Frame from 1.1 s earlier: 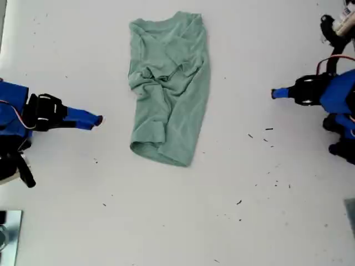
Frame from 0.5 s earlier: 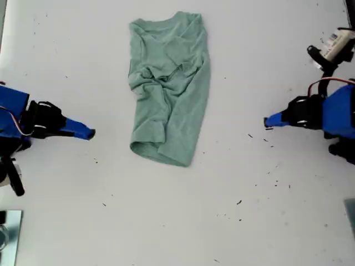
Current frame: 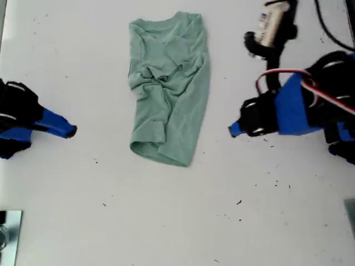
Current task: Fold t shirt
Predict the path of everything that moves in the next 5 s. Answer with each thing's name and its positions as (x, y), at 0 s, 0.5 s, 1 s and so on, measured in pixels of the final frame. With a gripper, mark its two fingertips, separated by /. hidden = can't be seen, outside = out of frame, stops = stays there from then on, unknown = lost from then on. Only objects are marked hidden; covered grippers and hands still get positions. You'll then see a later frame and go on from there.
green t-shirt: (169, 89) (169, 89) (169, 88) (167, 101) (165, 111) (165, 94) (162, 84) (161, 88) (161, 88) (161, 88) (162, 85)
robot's left gripper: (87, 136)/(87, 136) (129, 131)/(109, 123) (142, 134)/(133, 130) (155, 147)/(155, 147) (157, 195)/(156, 195) (155, 72)/(155, 72) (125, 34)/(113, 38) (95, 77)/(89, 81) (97, 125)/(94, 126) (97, 131)/(96, 131) (97, 131)/(96, 131)
robot's right gripper: (236, 128)/(235, 128) (204, 135)/(182, 141) (192, 144)/(174, 150) (193, 146)/(192, 146) (198, 168)/(197, 168) (185, 71)/(184, 71) (224, 1)/outside (296, 44)/(286, 42) (275, 117)/(264, 116) (273, 117)/(266, 117) (197, 103)/(196, 104)

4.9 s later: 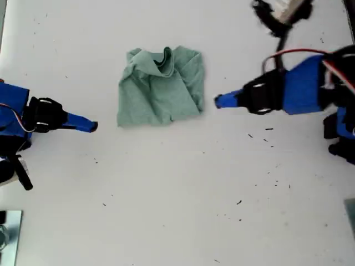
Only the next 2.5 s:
green t-shirt: (161, 88) (167, 61) (173, 34) (177, 16) (178, 15) (180, 13)
robot's left gripper: (97, 131)/(96, 131) (97, 130)/(96, 130) (97, 130)/(96, 130) (97, 130)/(96, 130) (94, 144)/(91, 144) (92, 147)/(90, 147)
robot's right gripper: (215, 99)/(214, 99) (151, 128)/(150, 129) (153, 64)/(152, 65) outside (241, 81)/(240, 82) (272, 126)/(269, 126)

